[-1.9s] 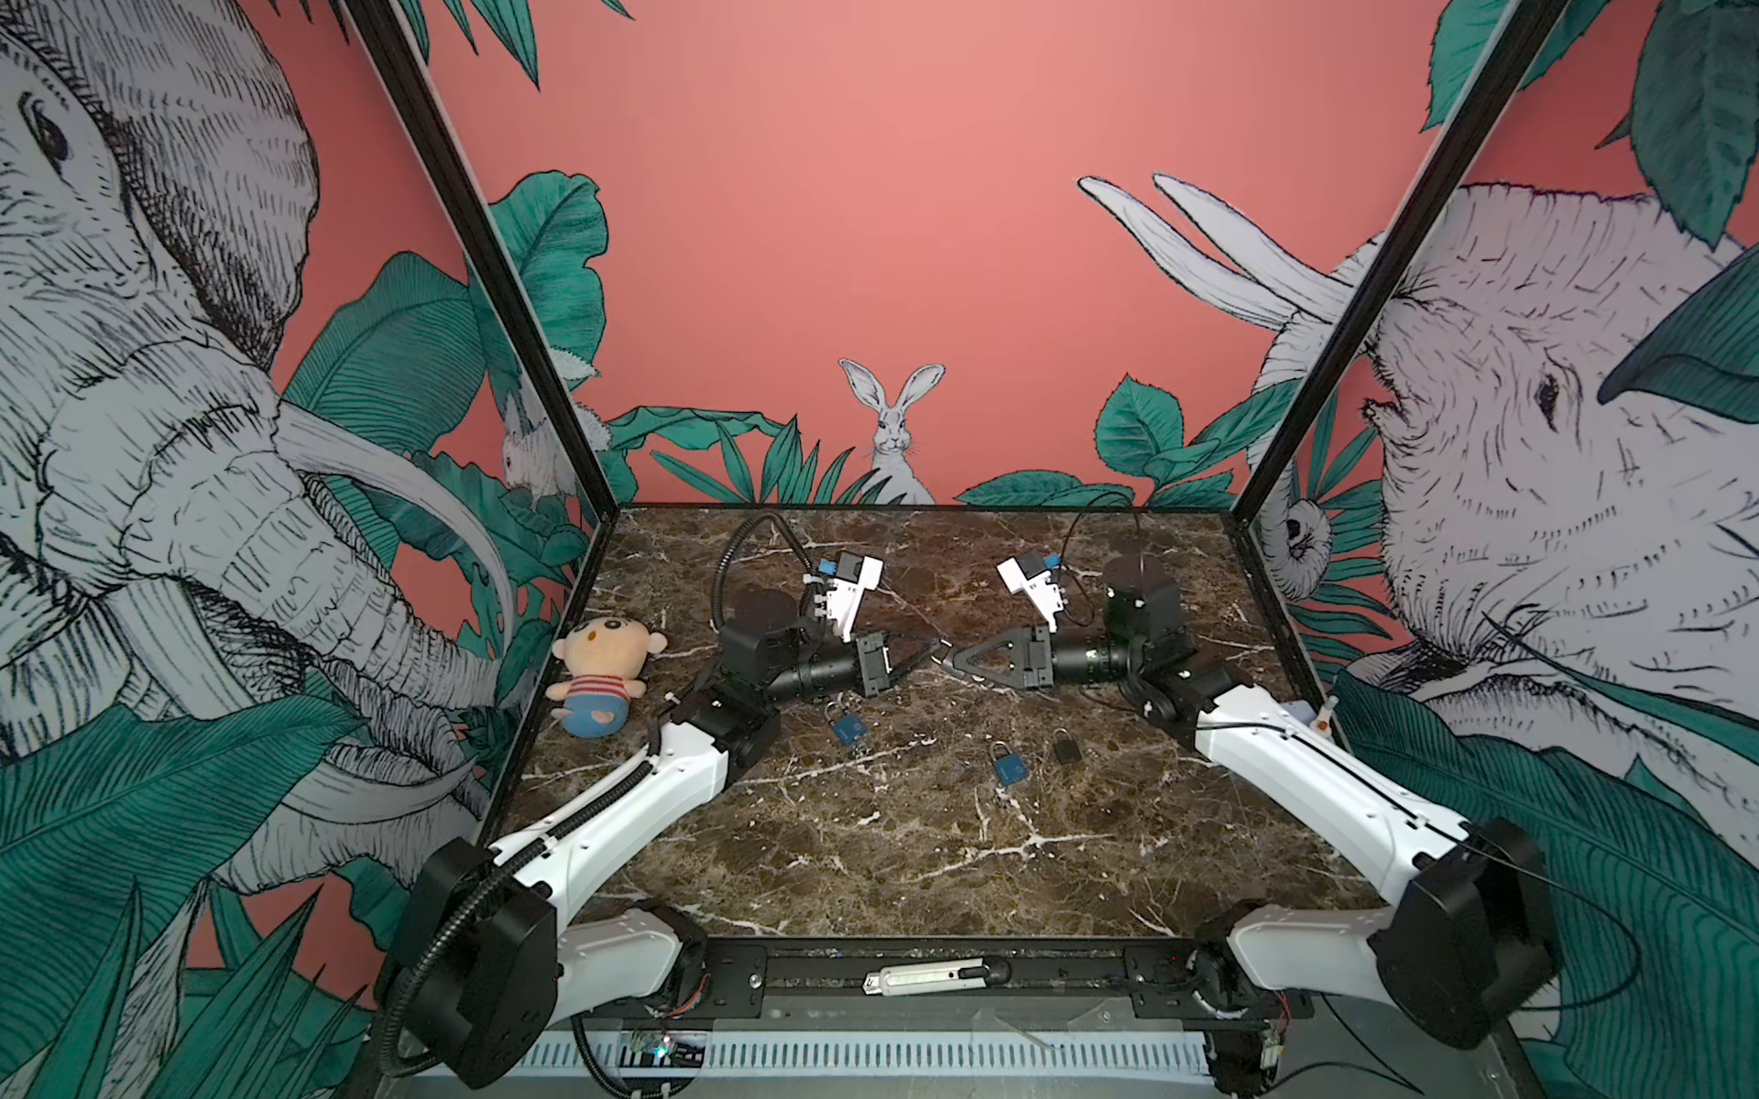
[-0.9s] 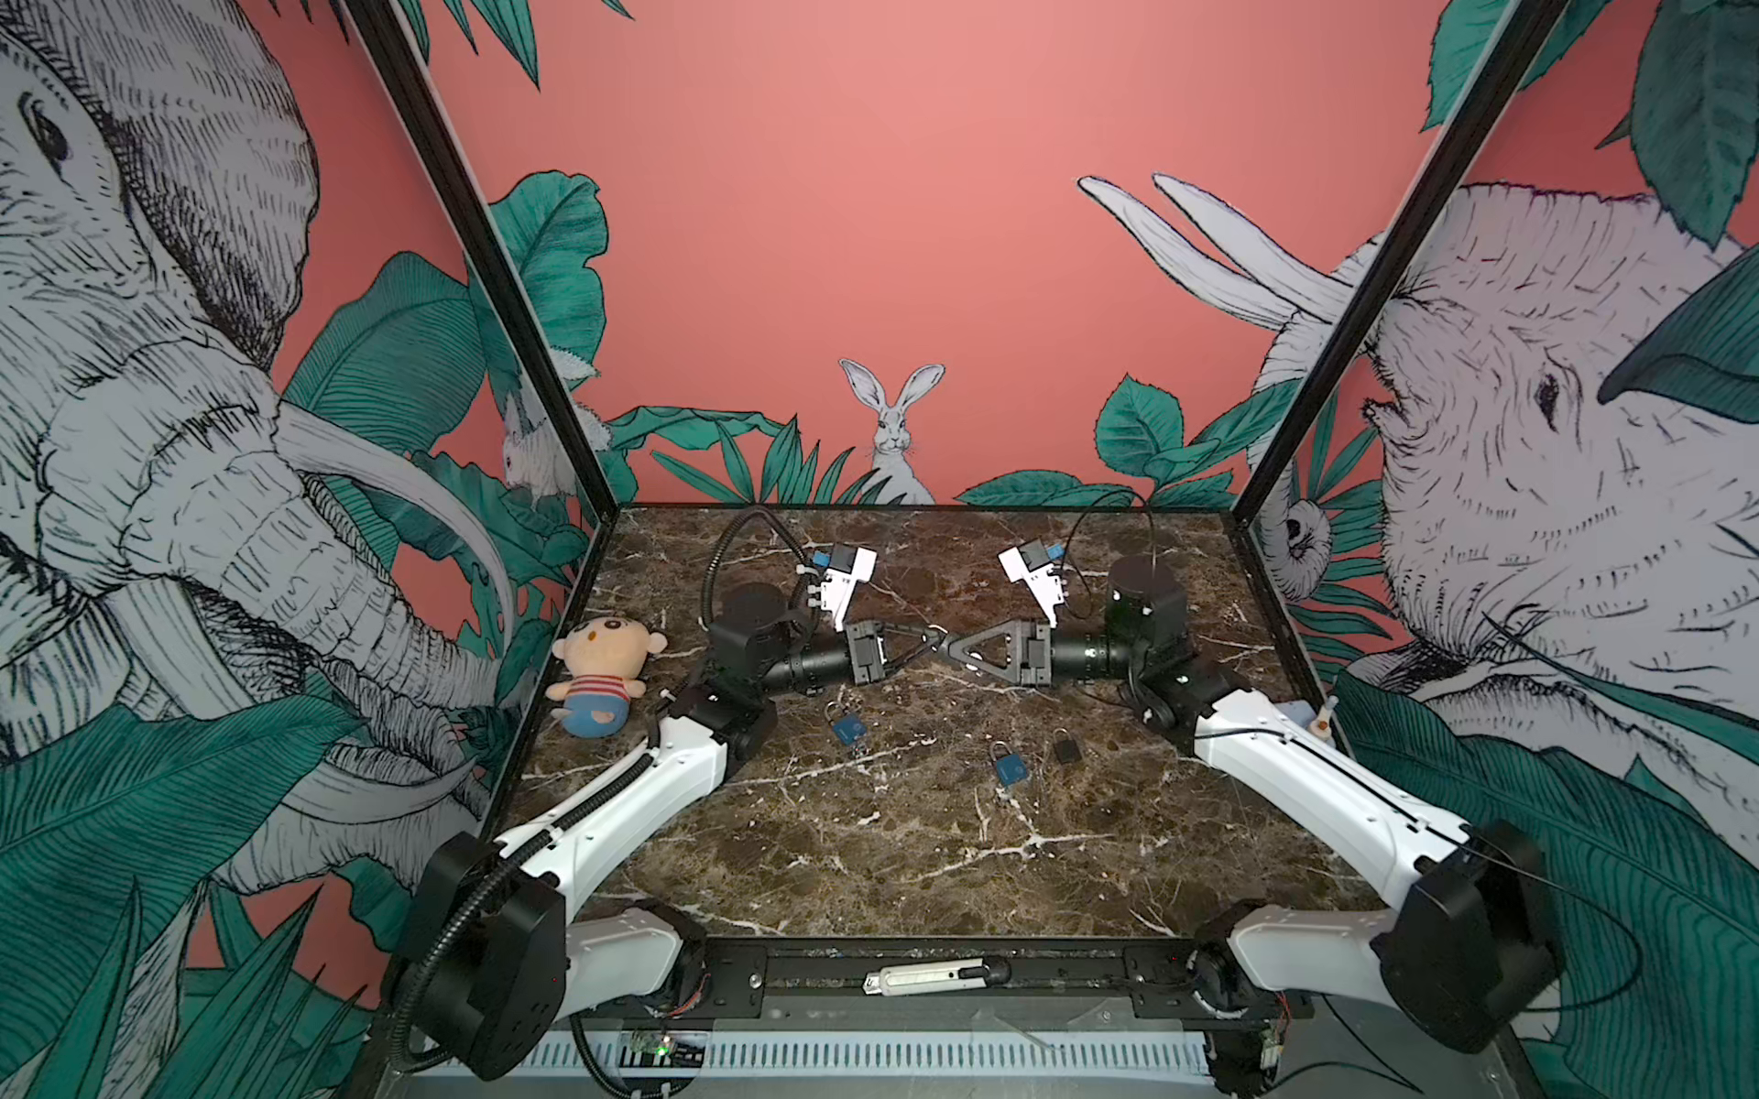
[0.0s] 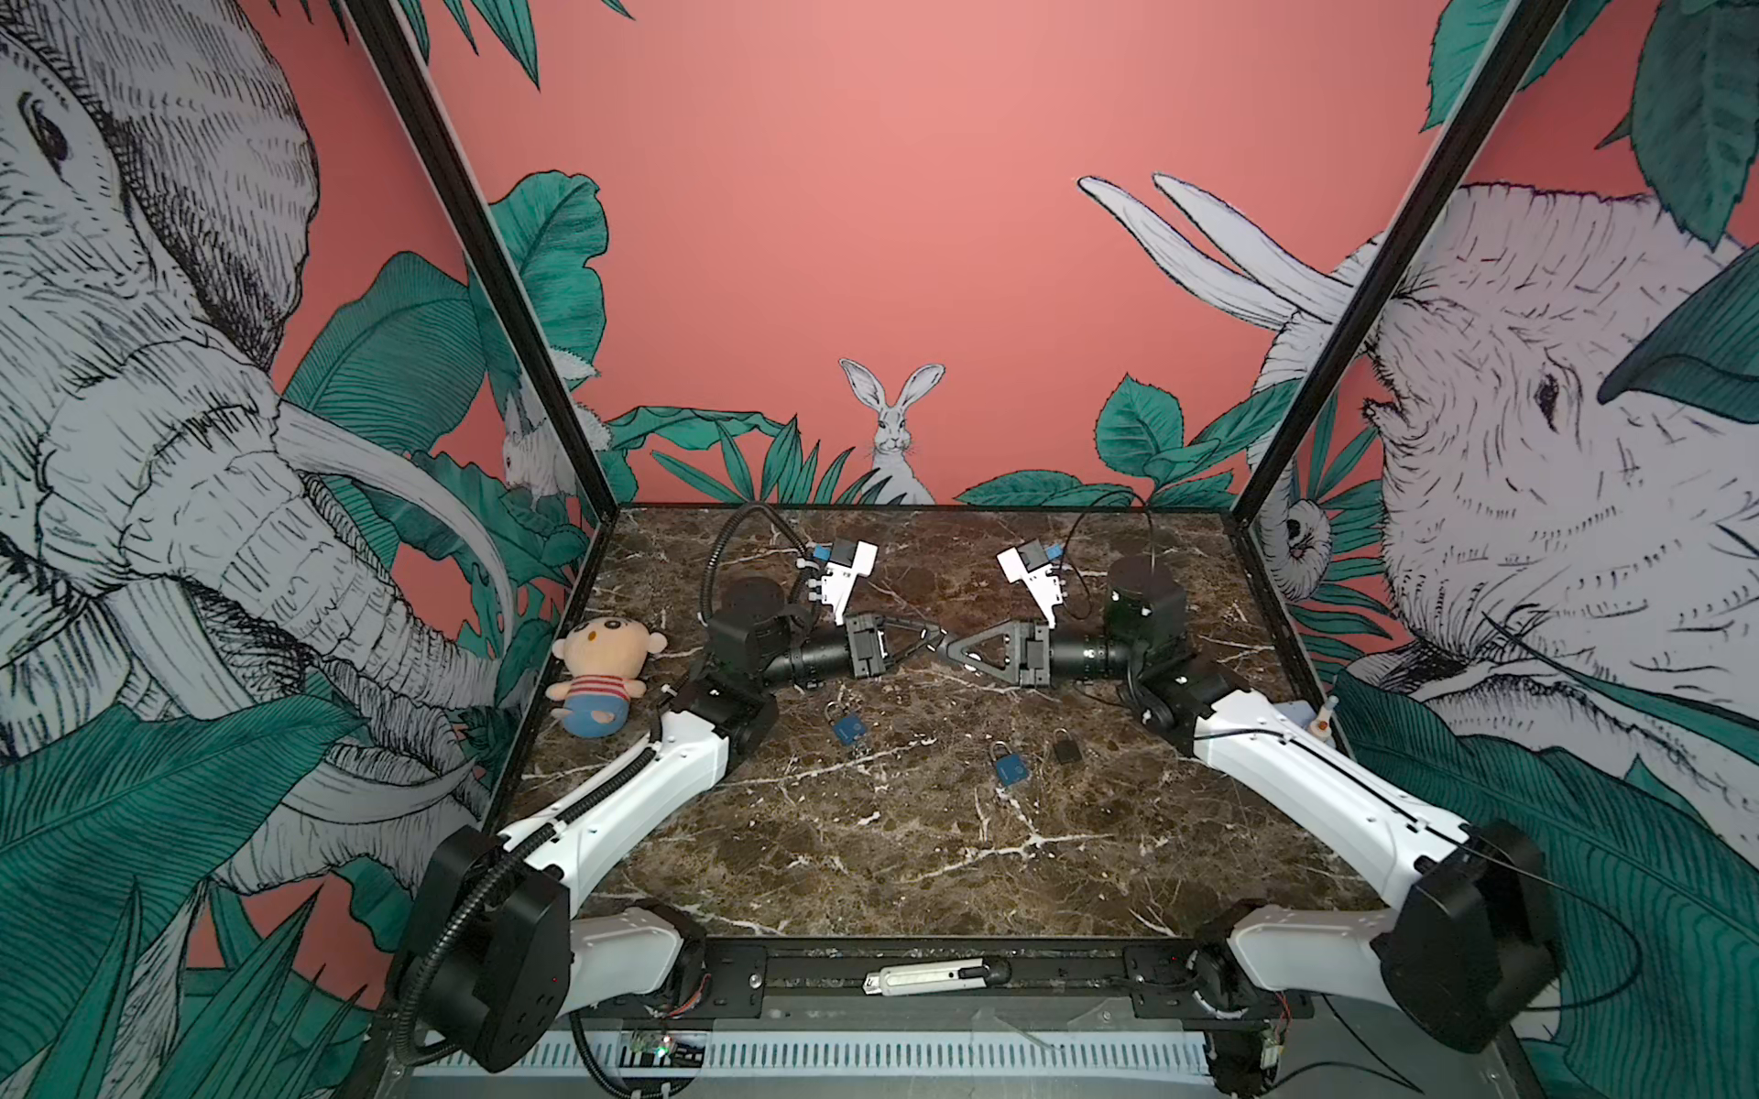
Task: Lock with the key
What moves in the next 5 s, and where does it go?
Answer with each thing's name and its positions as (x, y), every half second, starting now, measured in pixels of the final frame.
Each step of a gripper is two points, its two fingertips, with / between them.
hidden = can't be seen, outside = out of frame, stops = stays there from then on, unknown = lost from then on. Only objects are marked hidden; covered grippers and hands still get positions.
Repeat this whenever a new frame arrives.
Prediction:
dark grey padlock: (940, 643) (937, 643) (939, 637) (938, 630) (936, 626) (936, 623) (937, 621) (932, 621) (904, 604) (930, 636) (955, 668)
small silver key: (965, 659) (962, 659) (962, 654) (962, 646) (960, 643) (959, 640) (959, 636) (959, 637) (976, 632) (1002, 648) (1029, 664)
robot's left gripper: (935, 631)/(937, 630) (936, 637)/(937, 637) (934, 630)/(934, 630) (924, 615)/(925, 614) (925, 613)/(926, 613) (925, 611)/(926, 611) (924, 604)/(925, 604) (918, 604)/(918, 604) (892, 593)/(892, 592) (928, 647)/(930, 646) (958, 657)/(959, 657)
robot's right gripper: (949, 655)/(950, 655) (949, 658)/(949, 658) (948, 654)/(951, 653) (967, 651)/(970, 650) (971, 639)/(975, 637) (960, 639)/(964, 638) (960, 641)/(960, 641) (968, 646)/(968, 646) (991, 646)/(991, 646) (1040, 661)/(1040, 661) (1051, 674)/(1051, 674)

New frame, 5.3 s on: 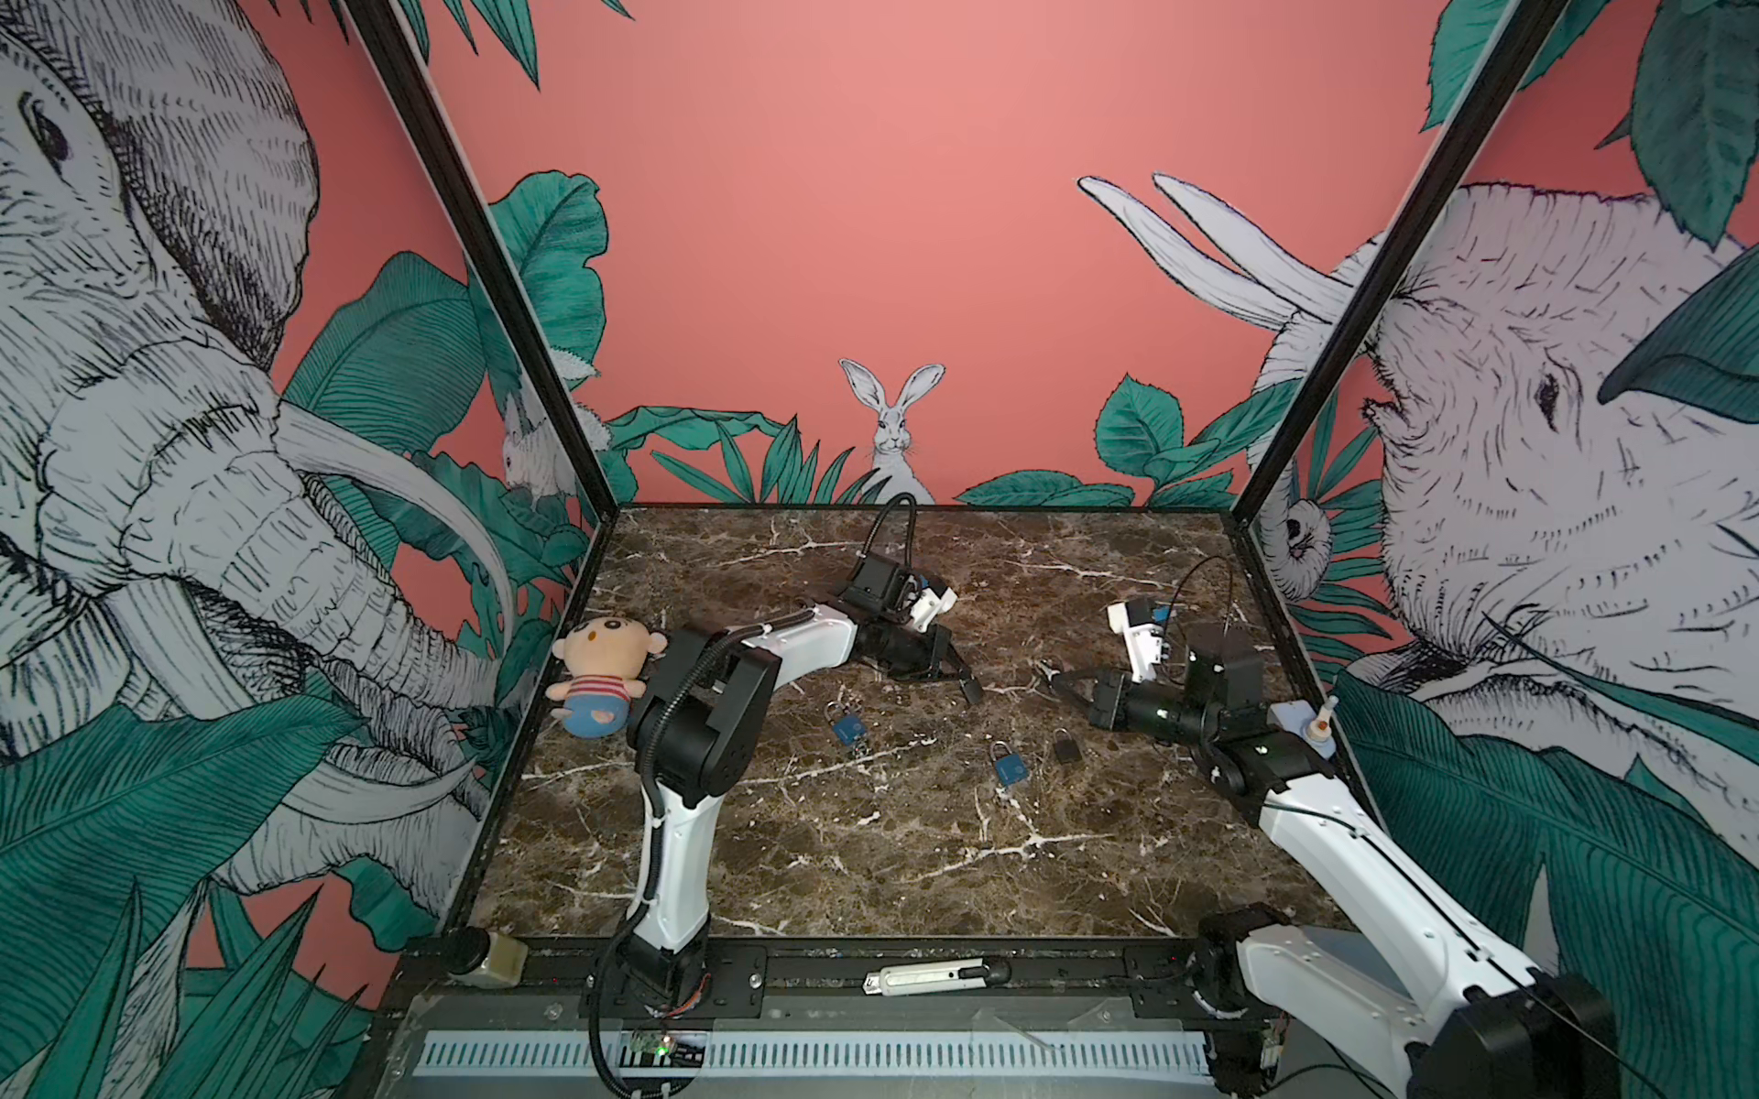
robot's left gripper: (970, 675)/(971, 675) (979, 684)/(980, 684) (979, 672)/(989, 669) (944, 658)/(958, 653) (913, 623)/(927, 619) (892, 627)/(908, 623) (890, 635)/(905, 631) (839, 647)/(856, 643) (759, 691)/(777, 682) (730, 691)/(746, 679) (731, 689)/(747, 679)
robot's right gripper: (1052, 681)/(1052, 681) (1054, 687)/(1054, 687) (1050, 700)/(1050, 701) (1037, 678)/(1037, 678) (1008, 673)/(1008, 673) (1000, 673)/(1000, 673) (996, 673)/(1003, 673) (976, 675)/(986, 673) (888, 710)/(901, 701) (835, 732)/(851, 717) (831, 733)/(850, 716)

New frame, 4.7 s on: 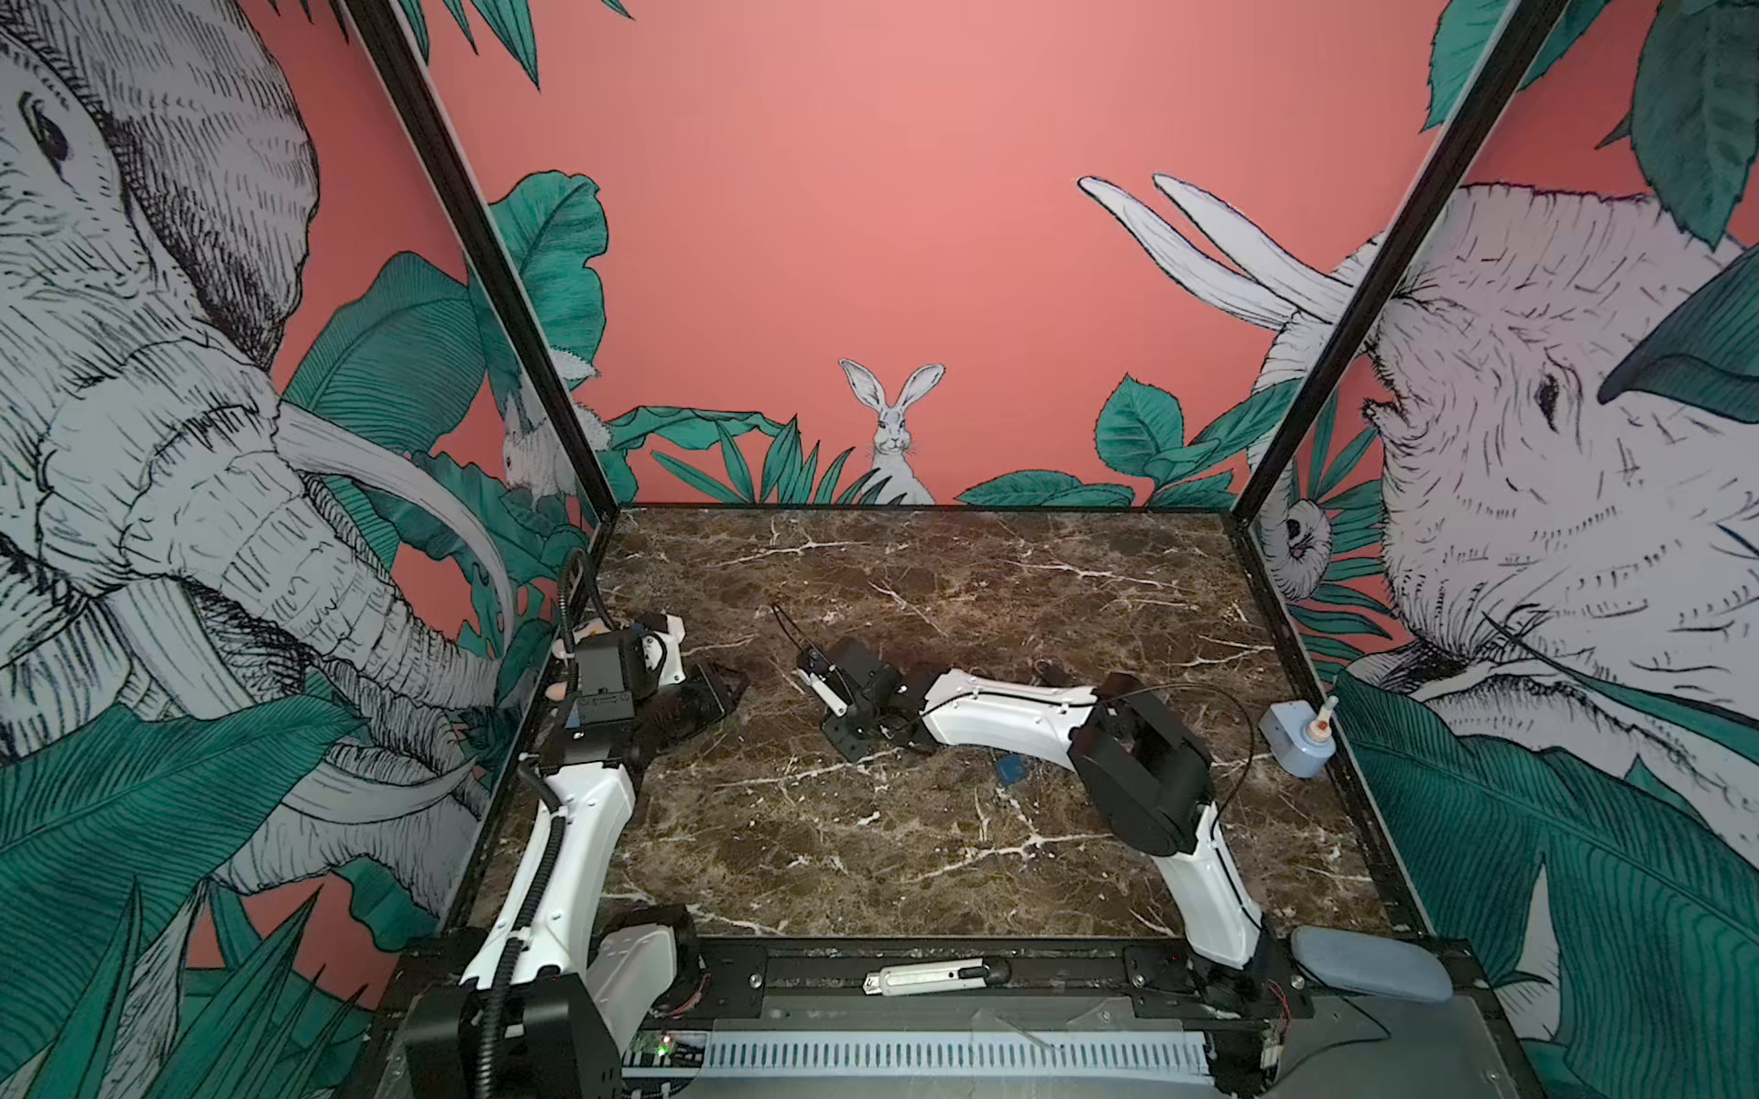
robot's left gripper: (731, 690)/(747, 679) (732, 689)/(748, 679) (734, 689)/(750, 678) (743, 685)/(757, 675) (781, 684)/(795, 674) (825, 676)/(838, 667) (847, 680)/(859, 671) (851, 680)/(862, 672) (857, 679)/(864, 674) (863, 678)/(864, 677) (854, 645)/(855, 644)
robot's right gripper: (829, 732)/(847, 715) (834, 735)/(853, 718) (836, 738)/(855, 720) (842, 734)/(856, 722) (861, 712)/(876, 700) (867, 706)/(882, 695) (869, 711)/(884, 700) (866, 714)/(881, 702) (864, 710)/(879, 698) (866, 713)/(882, 702) (896, 686)/(922, 673)

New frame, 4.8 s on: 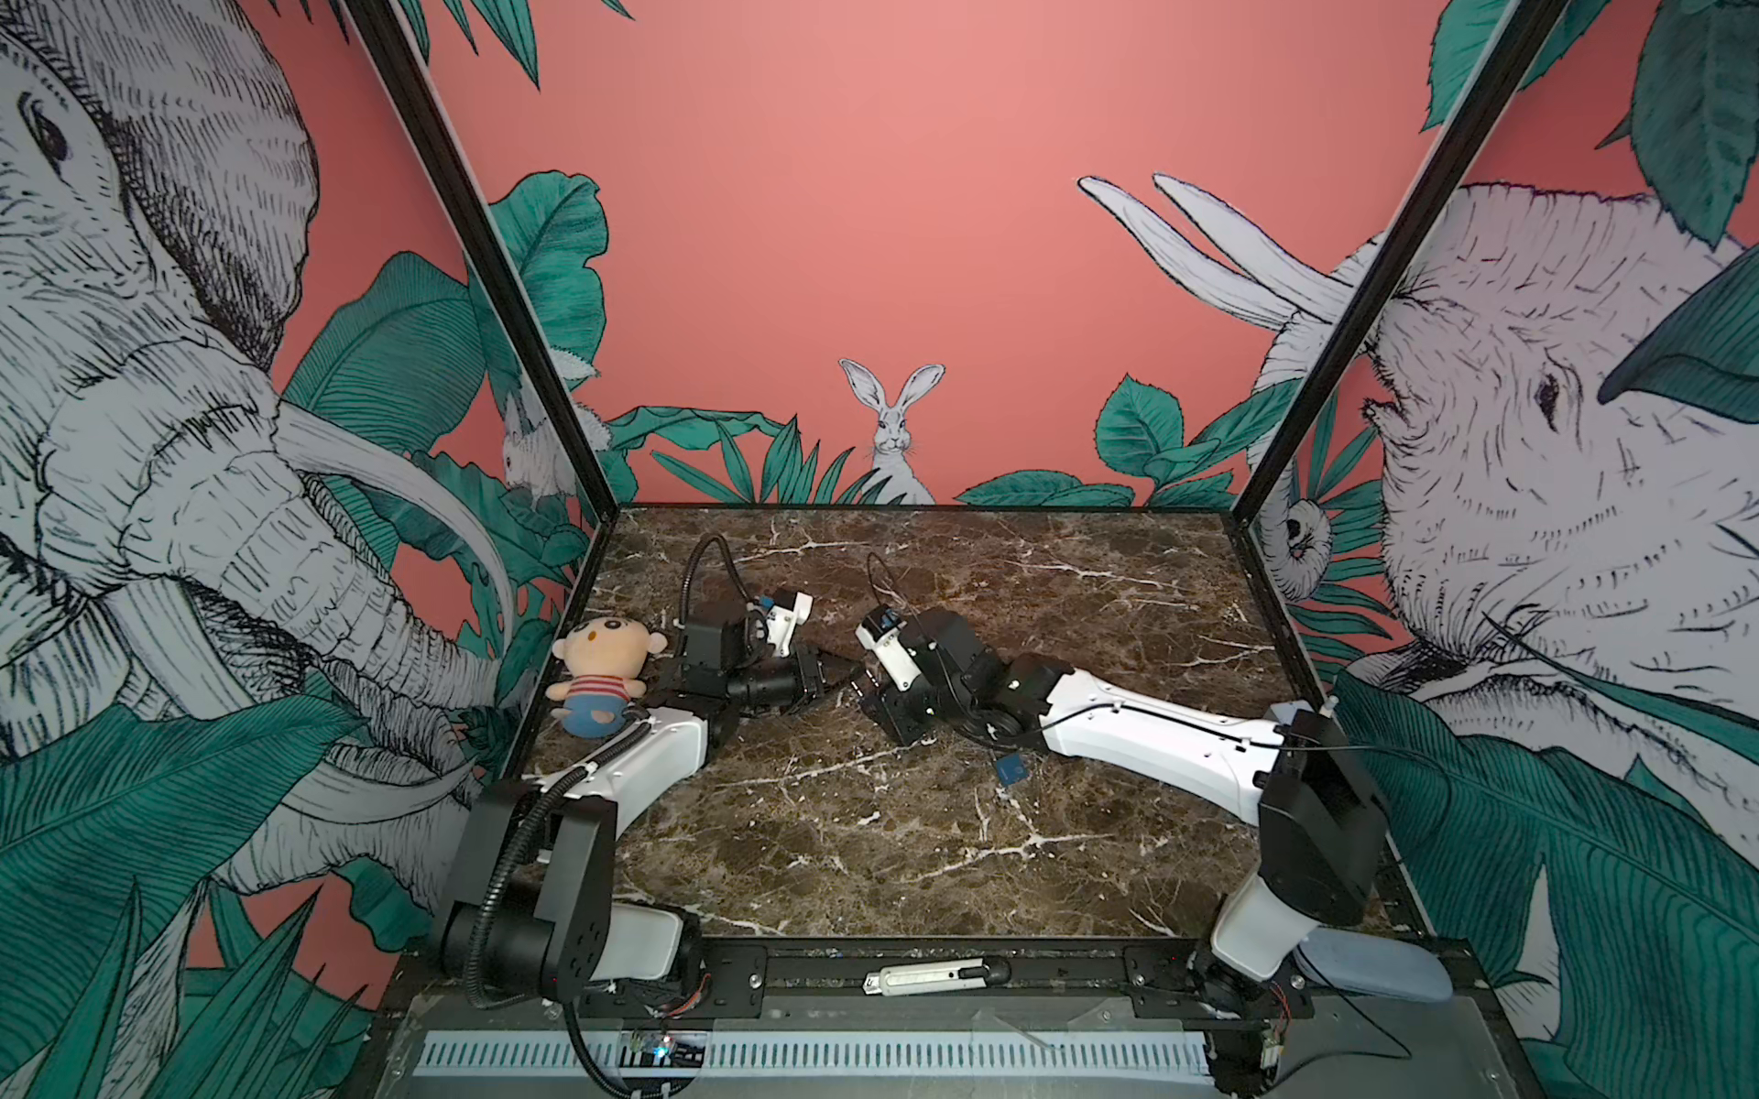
blue padlock: (863, 698) (890, 645) (931, 619) (955, 611) (954, 608) (951, 616) (946, 636) (937, 642) stops
robot's left gripper: (863, 670)/(864, 669) (852, 607)/(853, 606) (926, 585)/(927, 584) (936, 584)/(937, 582) (936, 582)/(937, 581) (920, 588)/(934, 581) (887, 608)/(903, 605) (893, 617)/(901, 618) (898, 614)/(906, 615) stops
robot's right gripper: (862, 707)/(886, 692) (944, 657)/(968, 646) (954, 655)/(976, 637) (955, 625)/(969, 614) (951, 617)/(954, 614) (954, 614)/(957, 611) (951, 651)/(953, 649) (940, 650)/(941, 649) stops

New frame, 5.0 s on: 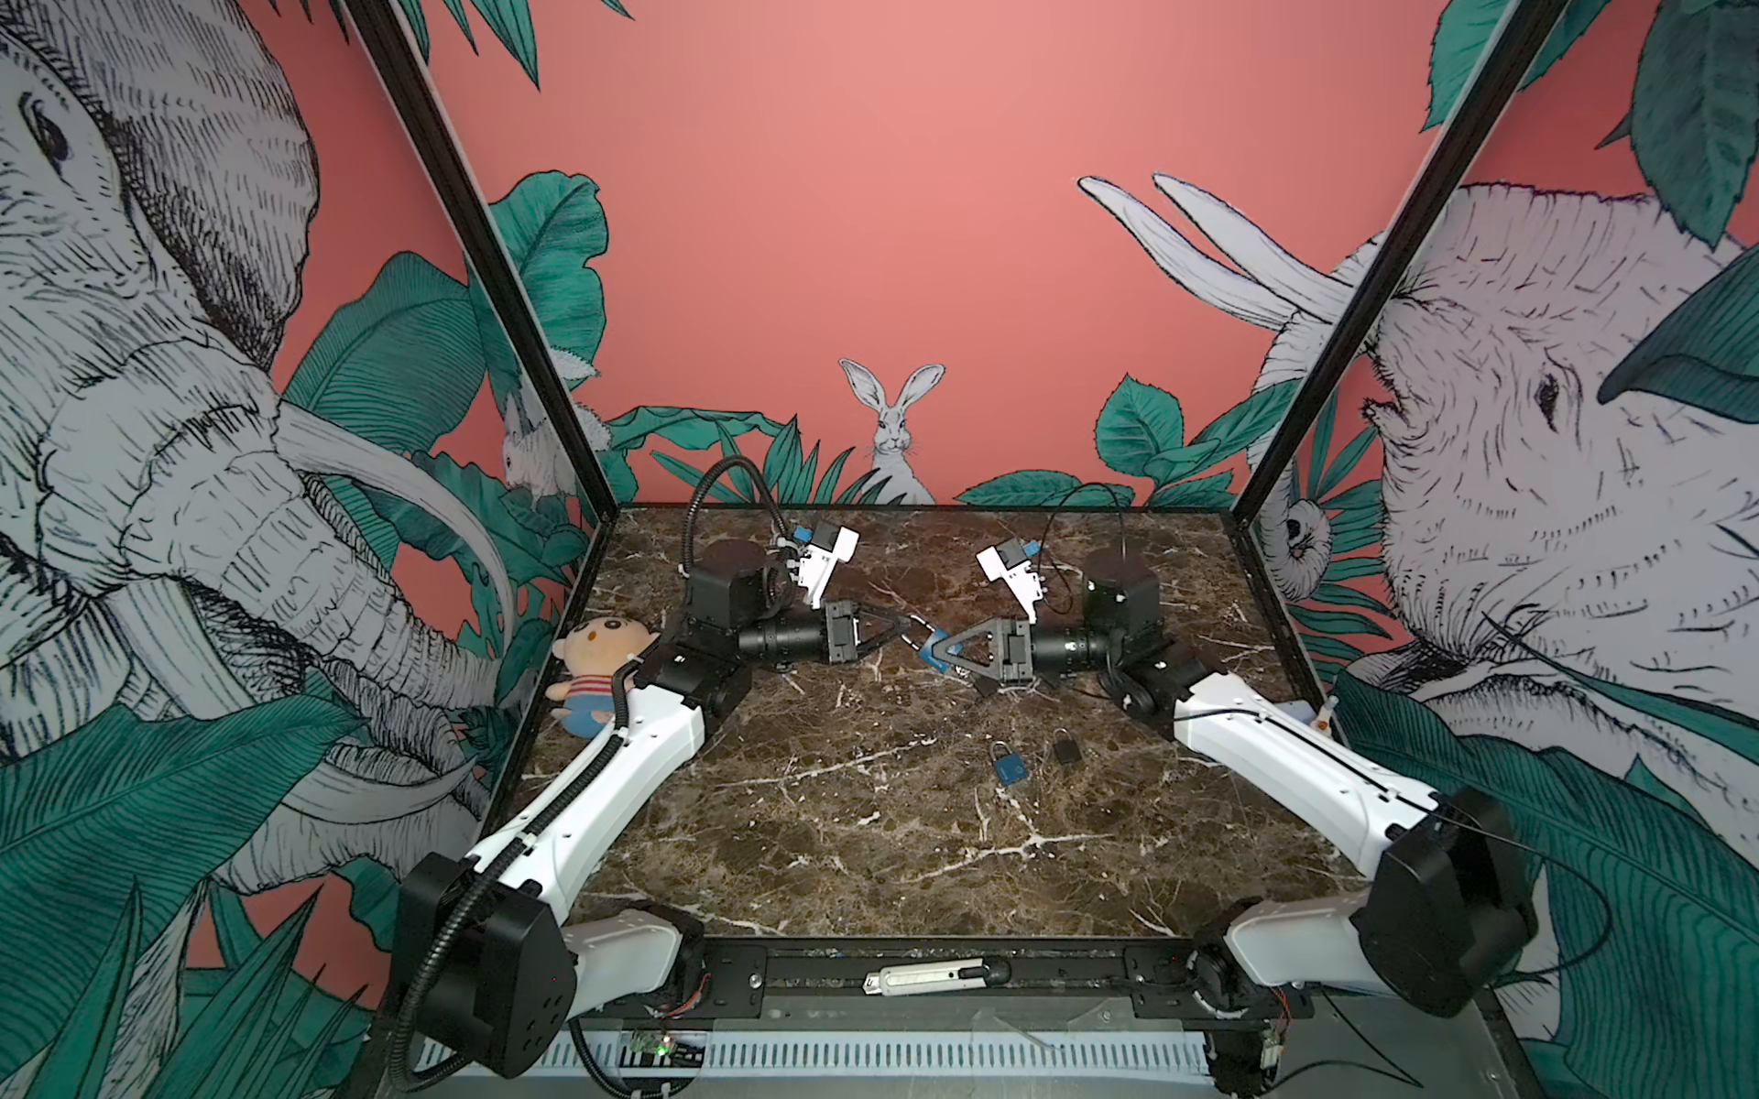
robot's left gripper: (906, 624)/(910, 624) (909, 623)/(909, 623) (909, 624)/(910, 625) (916, 647)/(916, 648) (921, 663)/(922, 663) (914, 652)/(916, 653) (906, 637)/(912, 637) (907, 631)/(910, 631) (908, 632)/(909, 631) (897, 621)/(898, 621) (892, 616)/(893, 616)

